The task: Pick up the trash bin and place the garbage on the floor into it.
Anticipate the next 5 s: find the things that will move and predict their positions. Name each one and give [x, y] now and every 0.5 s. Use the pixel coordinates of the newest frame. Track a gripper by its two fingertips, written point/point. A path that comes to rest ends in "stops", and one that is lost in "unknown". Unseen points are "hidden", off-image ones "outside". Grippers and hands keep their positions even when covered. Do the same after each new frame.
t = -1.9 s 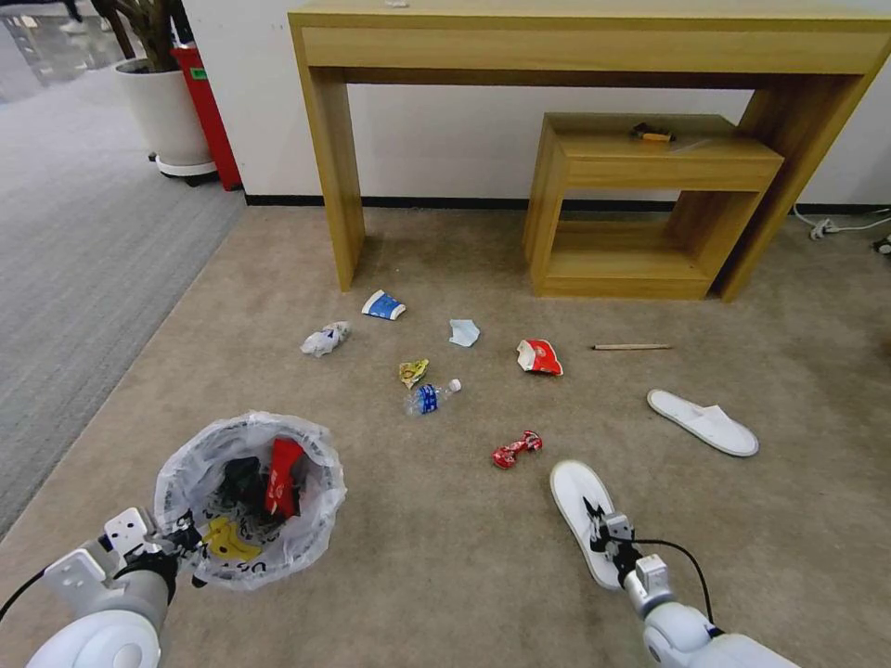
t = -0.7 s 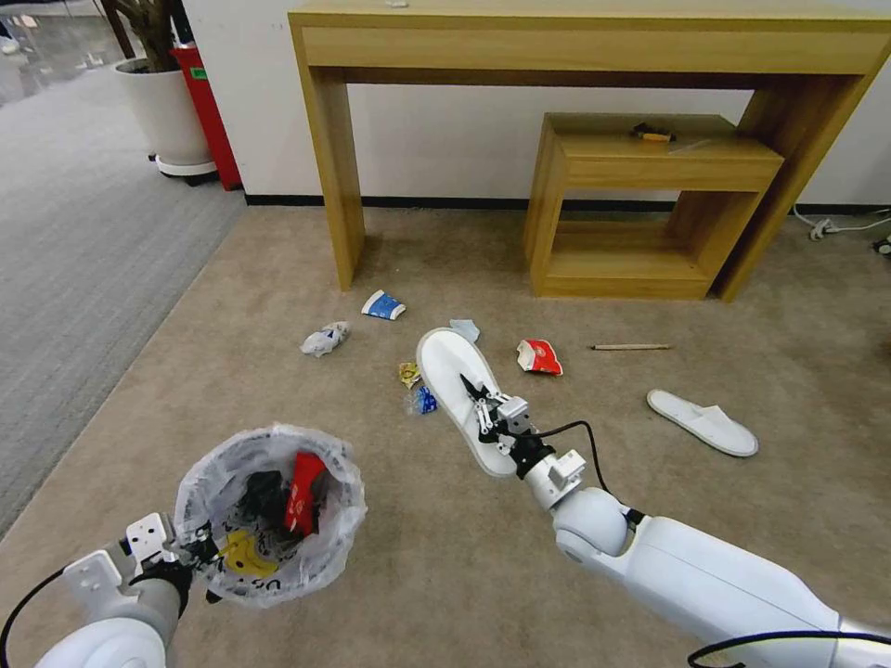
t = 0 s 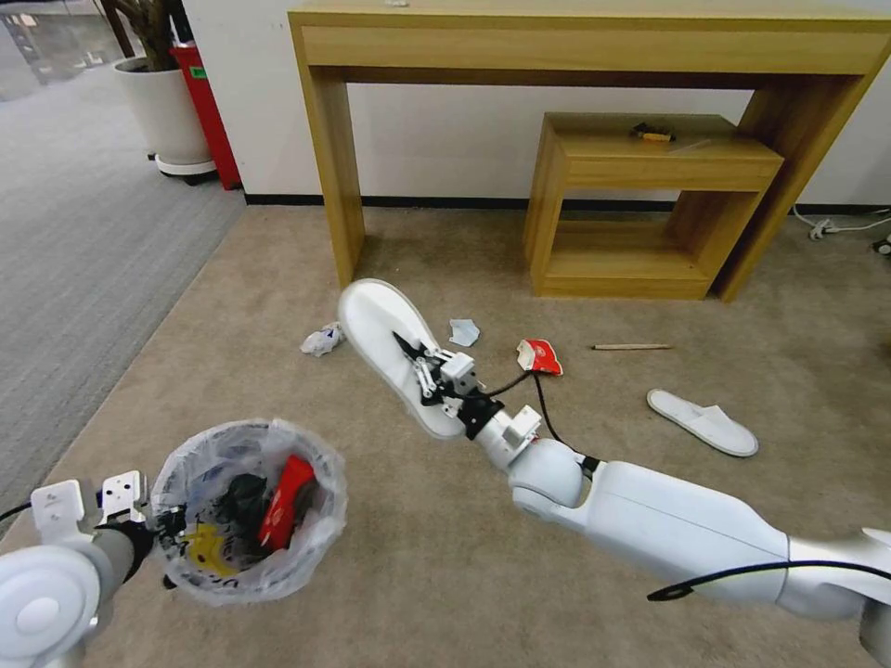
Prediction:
trash bin with plastic liner: [249, 511] [249, 497] [245, 503] [252, 504] [264, 506] [267, 507] [258, 507] [259, 500] [263, 506] [256, 505] [250, 503]
white slipper: [404, 356] [357, 350] [268, 365] [222, 414] [239, 454] [260, 511] [252, 508] [253, 501] [259, 506] [253, 505] [247, 503]
crushed red can: hidden hidden [517, 449] [517, 449] [517, 449] [517, 449] [517, 449] [517, 449] [518, 453] [521, 470] [523, 486]
plastic bottle with blue label: hidden hidden [430, 398] [430, 398] [430, 398] [430, 398] hidden [430, 398] [432, 402] [432, 414] [432, 427]
robot's left gripper: [187, 511]/[187, 511] [189, 507]/[189, 507] [184, 510]/[184, 510] [192, 504]/[192, 504] [205, 506]/[205, 506] [206, 507]/[206, 507] [197, 509]/[197, 509] [199, 504]/[199, 504] [204, 510]/[205, 510] [205, 510]/[205, 509] [191, 505]/[192, 505]
robot's right gripper: [401, 338]/[400, 338] [353, 329]/[353, 329] [268, 342]/[268, 342] [208, 396]/[208, 397] [220, 419]/[208, 433] [239, 395]/[199, 444] [389, 297]/[333, 326] [570, 323]/[515, 337] [598, 362]/[543, 376] [580, 374]/[527, 387] [580, 447]/[529, 450]

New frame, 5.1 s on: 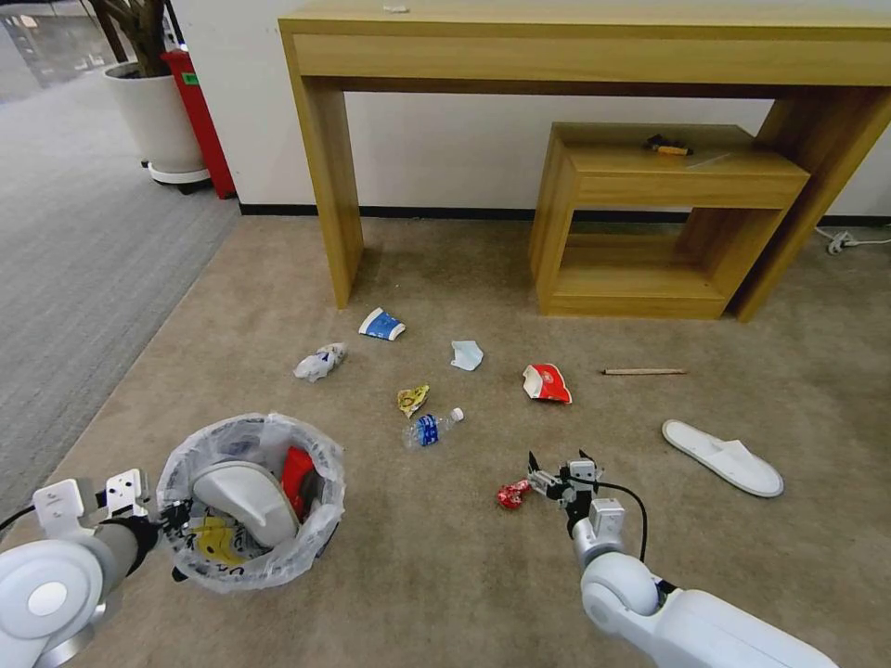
trash bin with plastic liner: [249, 502] [257, 508] [263, 513] [266, 511] [268, 509] stops
white slipper: [246, 502] [253, 508] [259, 513] [263, 511] [265, 509] [267, 508] [265, 510] [264, 512] [266, 509] stops
crushed red can: [523, 488] [523, 488] [523, 488] [523, 488] [521, 485] [515, 477] [513, 440] [493, 408] [402, 392] [312, 377] [294, 399]
robot's left gripper: [191, 505]/[191, 505] [197, 511]/[197, 511] [203, 519]/[204, 519] [207, 516]/[208, 516] [209, 515]/[210, 515] [211, 513]/[211, 513] [213, 515]/[213, 514] [207, 517]/[207, 517] [211, 516]/[211, 516] [214, 512]/[215, 512] [214, 508]/[214, 508]
robot's right gripper: [580, 454]/[531, 455] [582, 500]/[533, 496] [566, 496]/[520, 490] [536, 499]/[493, 490] [533, 495]/[495, 488] [523, 480]/[501, 476] [517, 478]/[509, 477] [518, 430]/[510, 431] [442, 361]/[433, 363] [327, 362]/[316, 368] [274, 406]/[262, 414]

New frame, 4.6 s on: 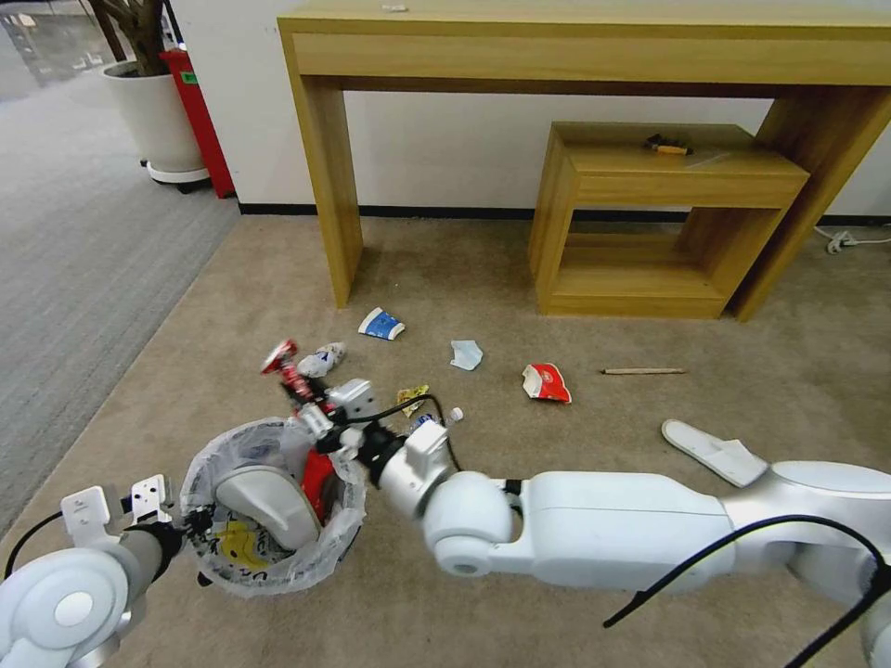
crushed red can: [294, 374] [295, 406] [297, 448] [301, 507] [302, 513] [303, 510] [303, 512] [303, 515] [303, 517] stops
plastic bottle with blue label: [432, 429] [432, 429] [432, 429] [432, 429] [432, 429] [432, 429] [442, 429] [460, 429] [478, 429] [482, 435] [485, 462]
robot's right gripper: [303, 376]/[292, 383] [278, 414]/[267, 422] [320, 428]/[292, 448] [360, 390]/[303, 419] [506, 334]/[451, 343] [616, 368]/[560, 367] [614, 373]/[558, 373] [611, 379]/[556, 379] [612, 377]/[556, 379] [610, 379]/[554, 383] [601, 382]/[546, 387]

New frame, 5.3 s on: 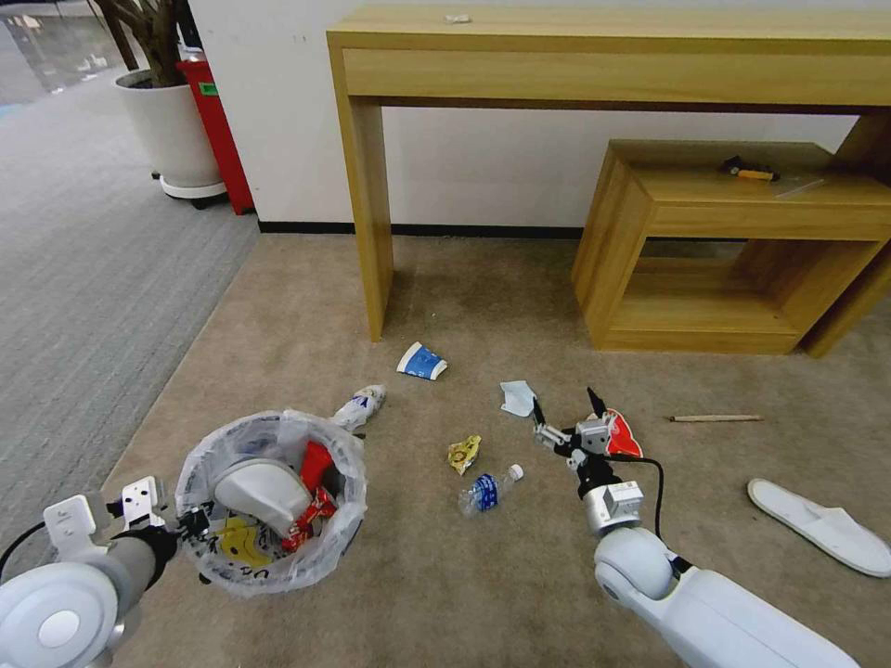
trash bin with plastic liner: [271, 502] [271, 503] [271, 504] [273, 502] [278, 498] [284, 493] [289, 491] [292, 491] [291, 495] [289, 499] [286, 502]
white slipper: [266, 495] [266, 497] [267, 499] [269, 498] [273, 494] [280, 489] [285, 486] [288, 485] [286, 488] [285, 492] [282, 496]
crushed red can: [308, 519] [308, 520] [309, 520] [311, 518] [317, 514] [323, 510] [328, 507] [331, 506] [331, 510] [329, 514] [324, 517]
plastic bottle with blue label: [489, 490] [488, 489] [488, 488] [487, 487] [487, 487] [486, 487] [484, 488] [481, 489] [476, 491] [476, 492] [475, 467]
robot's left gripper: [212, 507]/[212, 507] [213, 508]/[214, 508] [215, 510]/[216, 510] [214, 511]/[214, 511] [220, 511]/[220, 510] [228, 503]/[228, 503] [234, 498]/[234, 498] [235, 495]/[235, 494] [236, 497]/[236, 497] [233, 504]/[233, 504] [231, 508]/[231, 508]
robot's right gripper: [589, 391]/[535, 400] [590, 400]/[545, 429] [564, 427]/[533, 467] [538, 446]/[515, 487] [530, 460]/[511, 503] [518, 465]/[501, 506] [501, 467]/[486, 506] [488, 472]/[471, 510] [485, 481]/[472, 509] [478, 492]/[472, 505] [488, 477]/[488, 478]

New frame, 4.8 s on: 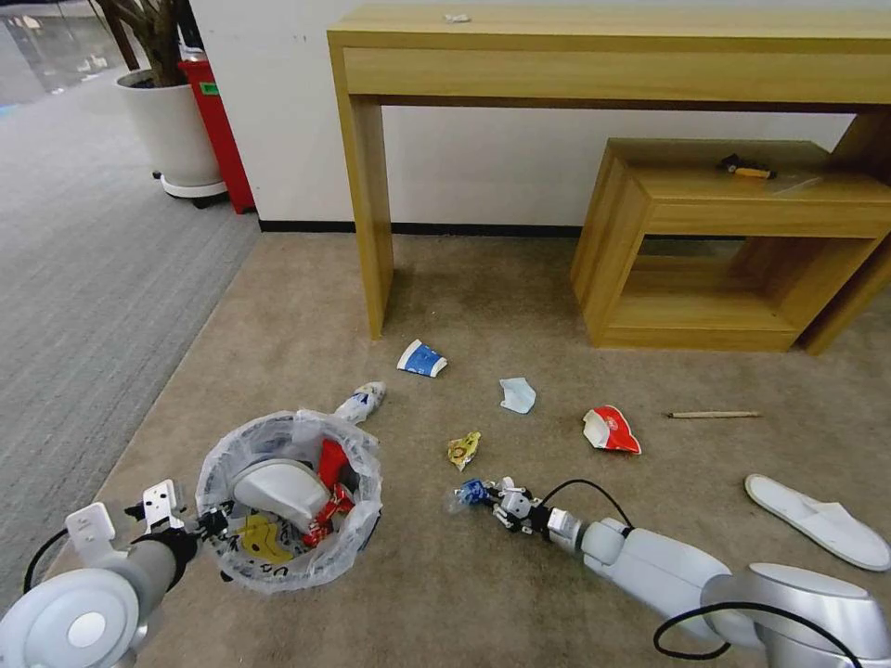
trash bin with plastic liner: [288, 501] [283, 504] [279, 504] [275, 502] stops
white slipper: [284, 494] [278, 498] [273, 499] [270, 497] stops
crushed red can: [327, 516] [320, 519] [316, 519] stops
plastic bottle with blue label: [476, 493] [473, 429] [433, 391] [359, 402] [285, 413] [249, 451] [263, 487] [267, 487] [280, 520] [289, 539] [290, 537]
robot's left gripper: [233, 506]/[233, 506] [225, 508]/[225, 508] [220, 511]/[221, 511] [217, 510]/[217, 509] stops
robot's right gripper: [480, 491]/[478, 496] [494, 437]/[494, 438] [440, 365]/[439, 366] [350, 353]/[350, 354] [294, 402]/[294, 403] [259, 465]/[259, 466] [285, 485]/[281, 497] [299, 455]/[277, 507] [299, 414]/[271, 464] [410, 292]/[363, 332] [562, 288]/[510, 313]

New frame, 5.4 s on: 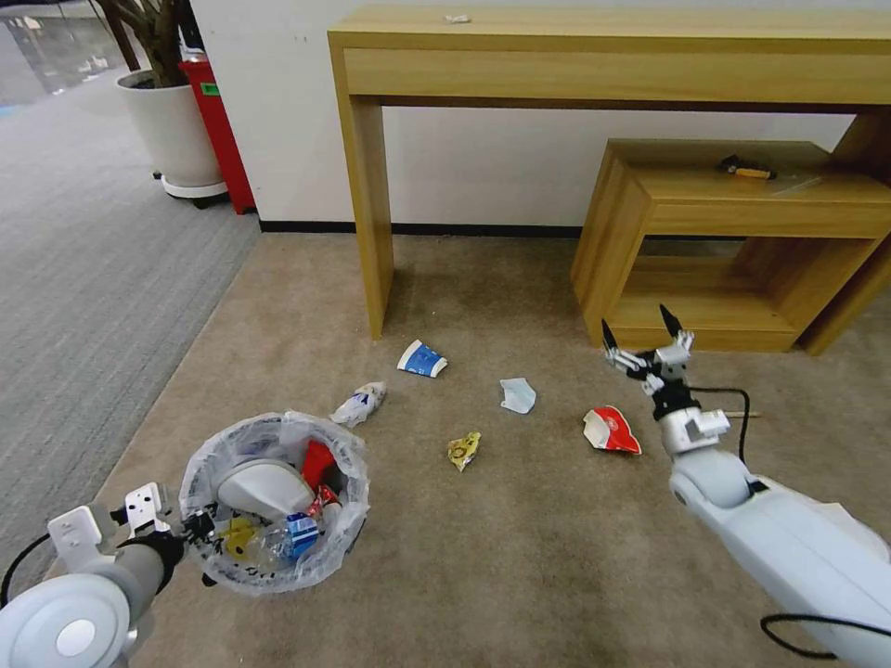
robot's left gripper: [216, 508]/[216, 508] [218, 503]/[218, 503] [219, 497]/[220, 497] [218, 490]/[219, 490] [217, 491]/[218, 491] [219, 492]/[219, 492] [219, 494]/[219, 494] [219, 494]/[219, 494] [218, 493]/[219, 493] [223, 492]/[223, 492] [223, 499]/[223, 499]
robot's right gripper: [662, 306]/[604, 321] [678, 344]/[617, 357] [679, 355]/[617, 367] [690, 368]/[626, 380] [684, 372]/[622, 384] [682, 376]/[620, 388] [675, 383]/[614, 396] [669, 411]/[610, 423] [733, 487]/[671, 499] [751, 518]/[690, 537] [734, 553]/[677, 564]

